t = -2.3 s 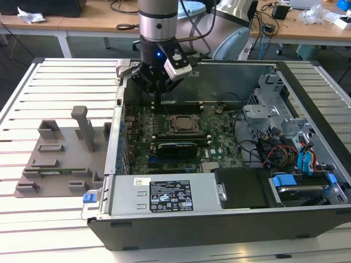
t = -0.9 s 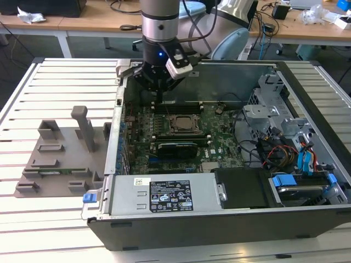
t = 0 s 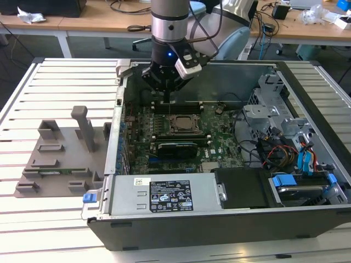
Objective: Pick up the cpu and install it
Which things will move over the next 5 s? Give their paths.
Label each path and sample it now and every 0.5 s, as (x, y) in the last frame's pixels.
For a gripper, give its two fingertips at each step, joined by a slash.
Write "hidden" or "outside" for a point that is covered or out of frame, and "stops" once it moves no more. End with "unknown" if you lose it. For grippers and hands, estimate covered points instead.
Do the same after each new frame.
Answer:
metal CPU socket lever: (169, 109) (177, 110) (181, 110) stops
gripper: (166, 102)/(166, 102) (170, 102)/(170, 102) (174, 102)/(173, 102) (177, 102)/(177, 102) (179, 102)/(179, 102) (180, 102)/(180, 102) (180, 102)/(180, 102) (180, 102)/(180, 102) (180, 102)/(180, 102) (178, 101)/(178, 101) (175, 103)/(175, 103)

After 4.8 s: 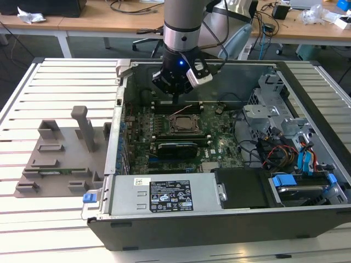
gripper: (176, 102)/(175, 102) (175, 104)/(175, 104) (175, 105)/(175, 105) (175, 106)/(174, 106) (175, 107)/(174, 107) (175, 108)/(174, 108) (174, 109)/(174, 109) (174, 110)/(174, 110) (175, 110)/(175, 110) (176, 110)/(176, 110) (178, 111)/(178, 111)

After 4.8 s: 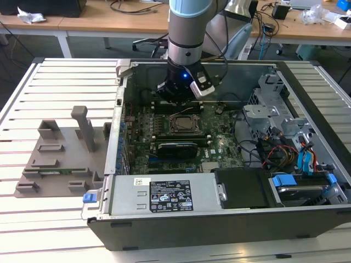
gripper: (178, 111)/(178, 111) (180, 111)/(179, 111) (187, 113)/(187, 113) (188, 113)/(188, 113) (189, 115)/(189, 115) (189, 118)/(189, 118) (190, 116)/(189, 116) (190, 113)/(190, 113) (190, 111)/(190, 111) (191, 108)/(191, 108) (191, 105)/(191, 105)

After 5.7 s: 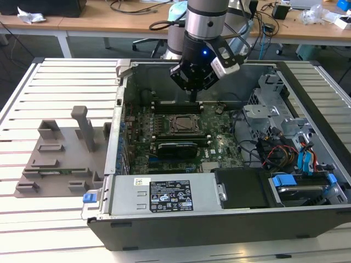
gripper: (192, 101)/(192, 101) (192, 101)/(192, 101) (192, 101)/(192, 101) (194, 101)/(194, 101) (198, 102)/(197, 102) (198, 105)/(198, 105) (199, 109)/(199, 109) (200, 114)/(200, 114) (198, 116)/(198, 116) (192, 119)/(191, 119) (190, 115)/(190, 115)

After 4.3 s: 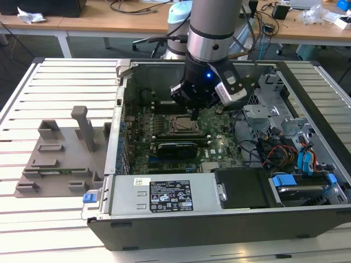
gripper: (194, 118)/(194, 118) (190, 118)/(190, 118) (190, 116)/(189, 116) (188, 119)/(188, 119) (187, 123)/(187, 123) (184, 126)/(184, 126) (181, 129)/(181, 129) (180, 131)/(180, 131) (180, 133)/(179, 133) (178, 134)/(178, 134) (176, 136)/(175, 136)

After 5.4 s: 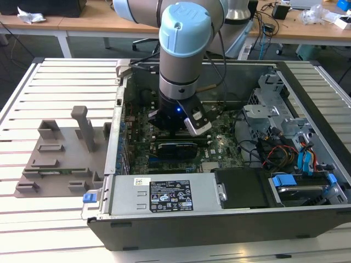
gripper: (173, 135)/(173, 135) (169, 134)/(169, 134) (169, 133)/(168, 133) (168, 132)/(168, 132) (168, 133)/(168, 133) (168, 134)/(168, 134) (169, 131)/(169, 131) (173, 129)/(172, 129) (178, 127)/(177, 127) (182, 125)/(182, 125) (185, 123)/(184, 123)

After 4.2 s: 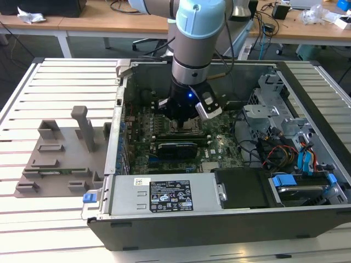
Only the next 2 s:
gripper: (180, 126)/(179, 126) (184, 124)/(183, 124) (185, 123)/(185, 123) stops

